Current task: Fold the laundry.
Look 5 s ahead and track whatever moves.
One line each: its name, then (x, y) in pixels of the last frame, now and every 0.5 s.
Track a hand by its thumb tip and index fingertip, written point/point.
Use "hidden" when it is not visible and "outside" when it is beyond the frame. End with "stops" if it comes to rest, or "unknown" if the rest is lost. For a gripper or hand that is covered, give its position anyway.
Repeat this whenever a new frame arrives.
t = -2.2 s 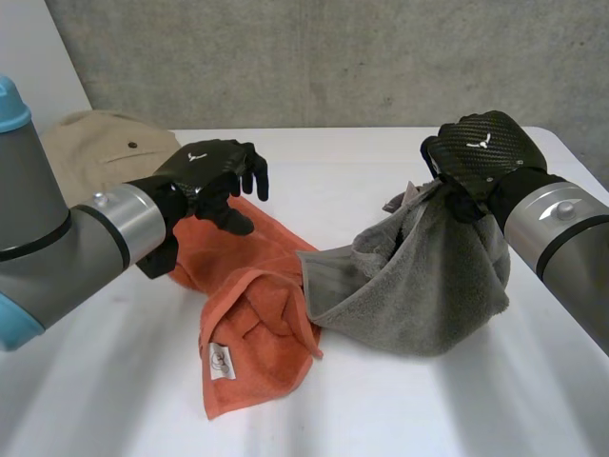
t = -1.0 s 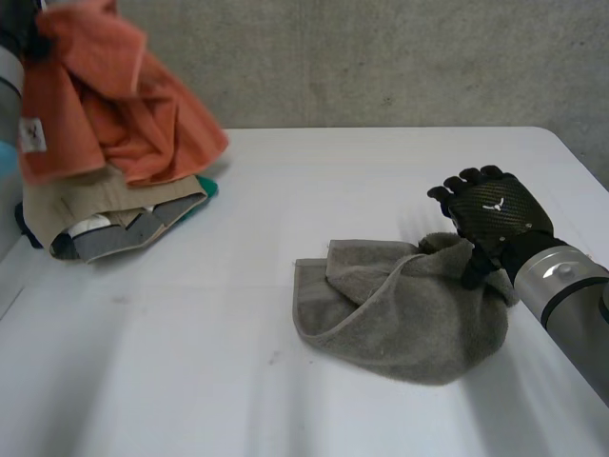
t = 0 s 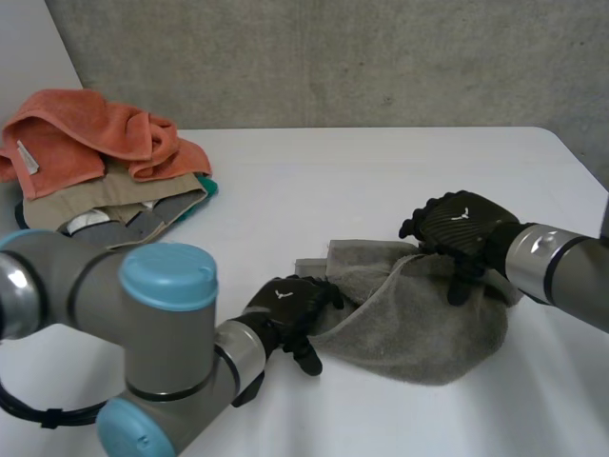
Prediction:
gray towel: (407, 307) (379, 248) (350, 189) (337, 208) (324, 228) (321, 230) (335, 267) (349, 90) (351, 118) (351, 212) (359, 269)
left robot hand: (315, 370)/(340, 305) (290, 283)/(308, 239) (265, 195)/(276, 173) (262, 236)/(271, 215) (259, 276)/(266, 256) (232, 248)/(238, 227) (216, 223)/(228, 201) outside outside (213, 267)/(224, 248) (210, 295)/(223, 276)
right robot hand: (456, 300)/(402, 234) (444, 244)/(410, 201) (433, 189)/(417, 169) (429, 225)/(412, 203) (426, 262)/(408, 238) (446, 257)/(426, 232) (469, 236)/(444, 213) (489, 50)/(474, 42) (483, 95)/(459, 78) (471, 209)/(433, 176) (495, 275)/(454, 240)

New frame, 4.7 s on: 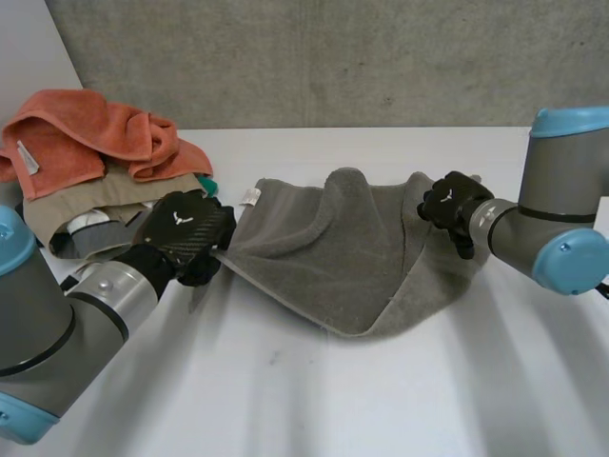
gray towel: (350, 249) (365, 282) (381, 314) (381, 100) (360, 152) (359, 221) (360, 228) (368, 256) (374, 267) stops
left robot hand: (213, 267)/(224, 248) (207, 313)/(222, 294) (202, 360)/(221, 341) (171, 13)/(183, 2) (219, 173)/(229, 155) (220, 287)/(231, 261) (205, 298)/(215, 275) (198, 337)/(217, 314) (211, 328)/(236, 286) (216, 345)/(241, 298) (215, 352)/(233, 314)
right robot hand: (466, 255)/(422, 215) (514, 288)/(475, 257) (561, 321)/(528, 299) outside (531, 156)/(519, 137) (537, 241)/(530, 223) (547, 252)/(538, 233) (572, 295)/(553, 276) (565, 273)/(550, 253) (562, 265)/(550, 246) (560, 268)/(549, 248)

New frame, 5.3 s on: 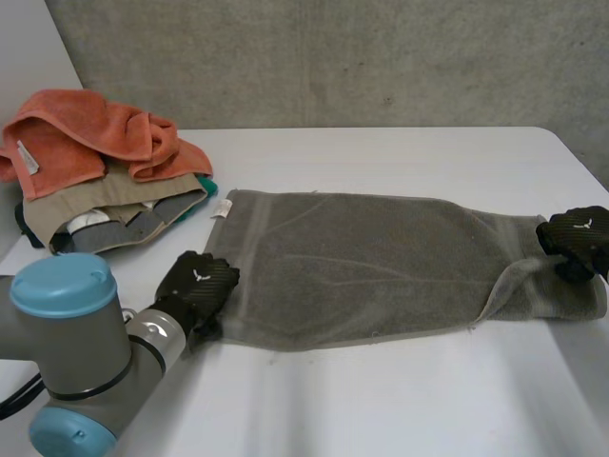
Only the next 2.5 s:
gray towel: (376, 269) (376, 270) (381, 280) (385, 289) (385, 268) (383, 268)
left robot hand: (215, 333)/(226, 303) (219, 343)/(230, 319) (209, 322)/(222, 299) (200, 302)/(214, 280) (219, 235)/(232, 216) (229, 228)/(255, 158)
right robot hand: (559, 271)/(547, 249) (556, 271)/(543, 249) (570, 273)/(556, 252) (584, 274)/(568, 254) (542, 229)/(531, 207) (540, 229)/(527, 160)

